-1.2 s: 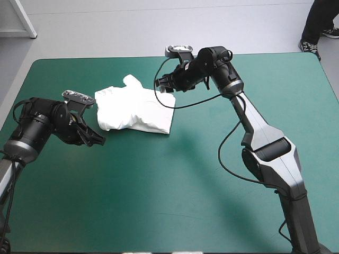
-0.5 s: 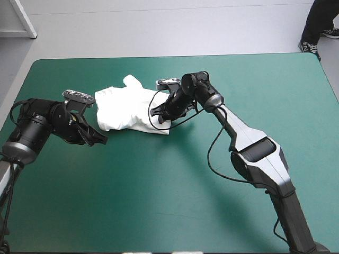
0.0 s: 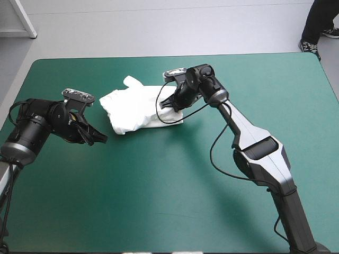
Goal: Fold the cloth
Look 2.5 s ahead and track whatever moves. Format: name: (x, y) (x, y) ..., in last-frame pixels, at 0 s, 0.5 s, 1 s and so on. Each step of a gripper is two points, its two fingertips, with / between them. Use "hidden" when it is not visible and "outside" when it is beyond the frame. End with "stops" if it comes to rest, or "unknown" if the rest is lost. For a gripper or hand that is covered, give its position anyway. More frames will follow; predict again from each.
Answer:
white cloth: (141, 106) (207, 89) (241, 85) (254, 83) stops
left gripper: (93, 144)/(92, 143) (92, 146)/(91, 145) (93, 143)/(92, 143) (93, 152)/(93, 152) (92, 168)/(93, 168) (91, 185)/(93, 184)
right gripper: (175, 111)/(177, 110) (240, 91)/(242, 91) (269, 83)/(289, 87) (280, 100)/(303, 105) (280, 135)/(295, 137) (279, 169)/(288, 169)

